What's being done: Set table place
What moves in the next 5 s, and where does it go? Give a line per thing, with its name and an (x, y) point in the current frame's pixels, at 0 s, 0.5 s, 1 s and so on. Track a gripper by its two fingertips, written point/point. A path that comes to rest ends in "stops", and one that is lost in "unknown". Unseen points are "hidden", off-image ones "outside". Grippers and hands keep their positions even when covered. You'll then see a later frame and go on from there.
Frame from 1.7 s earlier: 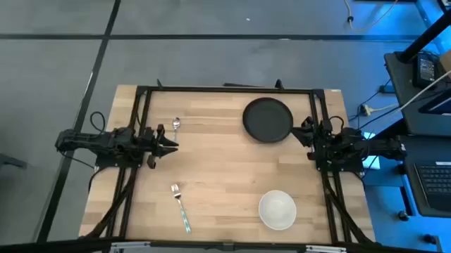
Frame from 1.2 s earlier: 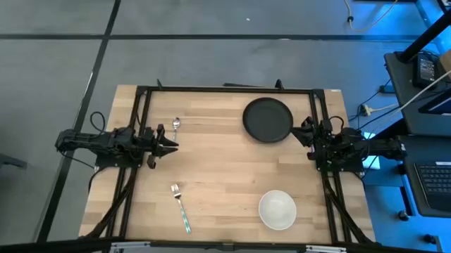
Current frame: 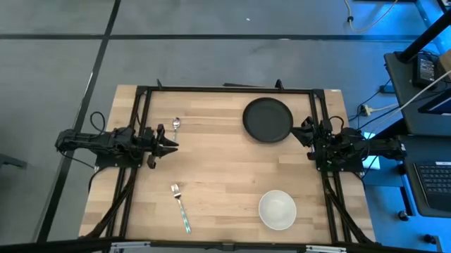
robot's left gripper: (179, 146)/(178, 149) (179, 146)/(178, 149) (179, 146)/(178, 149) (179, 146)/(178, 150) (178, 147)/(178, 151) (178, 144)/(179, 147) (161, 120)/(162, 124) (157, 113)/(156, 116) (136, 108)/(134, 112) (128, 100)/(127, 105) (152, 103)/(151, 107)
robot's right gripper: (291, 130)/(291, 128) (291, 130)/(291, 128) (291, 135)/(290, 133) (291, 130)/(291, 129) (296, 117)/(296, 116) (297, 117)/(296, 116) (310, 108)/(309, 107) (315, 97)/(315, 95) (293, 107)/(294, 105) (288, 113)/(290, 109) (275, 137)/(277, 130)

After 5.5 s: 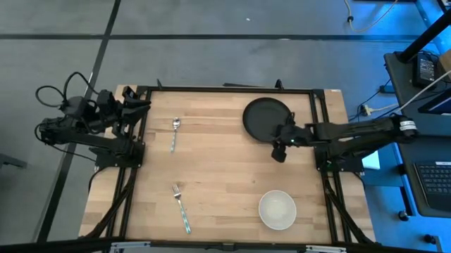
black plate: (268, 120) (268, 120) (268, 120) (269, 119) (256, 131) (243, 143) (230, 155) (225, 160) stops
robot's right gripper: (267, 142)/(269, 135) (261, 145)/(263, 138) (260, 144)/(262, 138) (258, 140)/(258, 139) (245, 136)/(245, 136) (239, 155)/(239, 155) (237, 179)/(237, 179) (233, 186)/(232, 185) (231, 189)/(231, 186) (230, 189)/(229, 182) (222, 194)/(222, 186)

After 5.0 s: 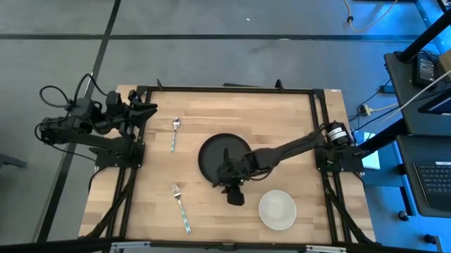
white bowl: (278, 210) (278, 210) (278, 210) (278, 210) (277, 211) (275, 209) (274, 208) (270, 200) (252, 169) (233, 137) (228, 138)
robot's right gripper: (222, 194)/(222, 186) (255, 188)/(256, 180) (270, 194)/(270, 186) (273, 200)/(273, 193) (276, 195)/(276, 189) (267, 195)/(267, 190) (276, 191)/(276, 189) (271, 186)/(271, 185) (250, 150)/(250, 149) (236, 121)/(237, 121) (242, 131)/(243, 131)

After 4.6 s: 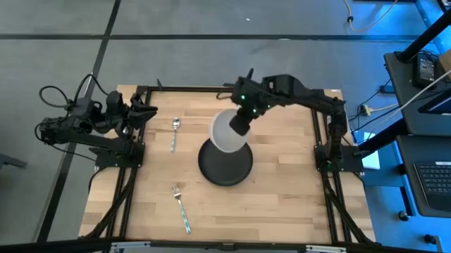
white bowl: (230, 131) (228, 140) (228, 148) (231, 155) (232, 158) (229, 157) (230, 159) (227, 157) stops
robot's right gripper: (237, 119)/(237, 119) (240, 135)/(240, 134) (239, 141)/(239, 141) (241, 149)/(242, 149) (240, 153)/(240, 153) (238, 151)/(238, 151) (241, 155)/(241, 155) (238, 152)/(239, 151) stops

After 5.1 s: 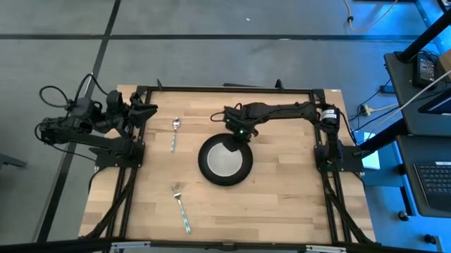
robot's left gripper: (158, 107)/(157, 110) (158, 107)/(157, 110) (158, 107)/(157, 110) (158, 107)/(157, 110) (158, 107)/(157, 110) (158, 107)/(157, 110) (158, 107)/(157, 110) (161, 108)/(160, 111) (188, 120)/(188, 121) (200, 125)/(201, 126) (203, 133)/(205, 134)
robot's right gripper: (234, 151)/(236, 150) (233, 146)/(235, 145) (228, 146)/(230, 145) (228, 151)/(228, 150) (230, 152)/(230, 152) (232, 152)/(232, 152) (223, 153)/(223, 153) (230, 139)/(230, 139) (250, 133)/(250, 132) (251, 137)/(251, 137) (248, 135)/(248, 135)

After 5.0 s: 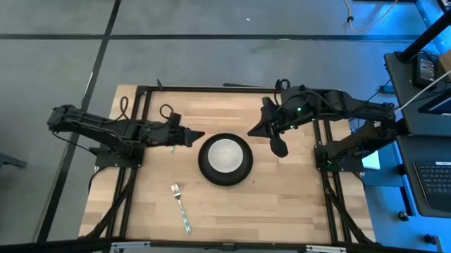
robot's left gripper: (203, 133)/(205, 134) (203, 146)/(205, 146) (203, 148)/(204, 148) (203, 149)/(204, 149) (197, 161)/(199, 161) (191, 172)/(193, 172) (182, 181)/(184, 180) (167, 194)/(170, 193) (181, 212)/(185, 212) stops
robot's right gripper: (248, 135)/(248, 135) (252, 140)/(252, 140) (253, 142)/(252, 138) (254, 144)/(254, 138) (261, 146)/(261, 141) (260, 145)/(260, 140) (263, 138)/(263, 133) (275, 140)/(277, 136) (273, 129)/(276, 124) stops

